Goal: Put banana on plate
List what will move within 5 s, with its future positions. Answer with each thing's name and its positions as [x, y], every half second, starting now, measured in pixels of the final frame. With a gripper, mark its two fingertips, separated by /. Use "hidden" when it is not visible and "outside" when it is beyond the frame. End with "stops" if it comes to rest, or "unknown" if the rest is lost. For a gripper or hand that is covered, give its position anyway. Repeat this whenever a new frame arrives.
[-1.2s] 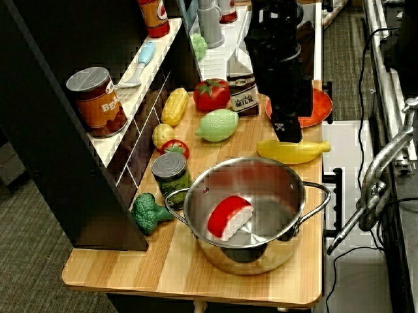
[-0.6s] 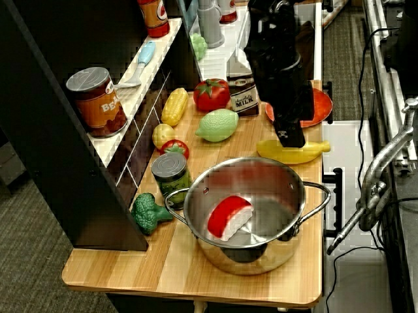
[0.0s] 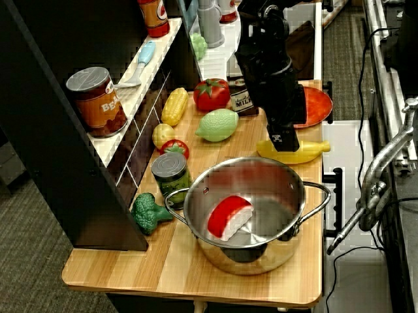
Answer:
yellow toy banana: [293, 151] [291, 150] [289, 150] [288, 149] [304, 136] [326, 121] [334, 109] [324, 104] [314, 99] [306, 96] [306, 100]
black robot gripper: [289, 150]/[300, 123] [284, 154]/[295, 128] [280, 158]/[289, 133] [275, 162]/[284, 138] [292, 153]/[300, 129] [314, 140]/[322, 117] [323, 130]/[330, 108] [313, 124]/[321, 103] [304, 119]/[311, 98] [296, 115]/[303, 94] [295, 117]/[303, 96]

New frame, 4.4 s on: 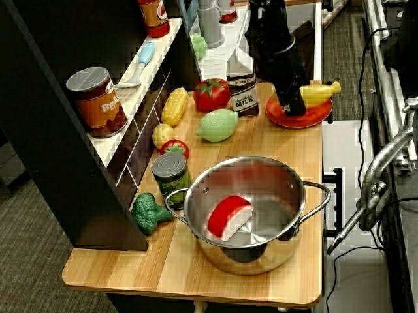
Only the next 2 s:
yellow toy banana: [306, 95] [306, 99] [306, 103] stops

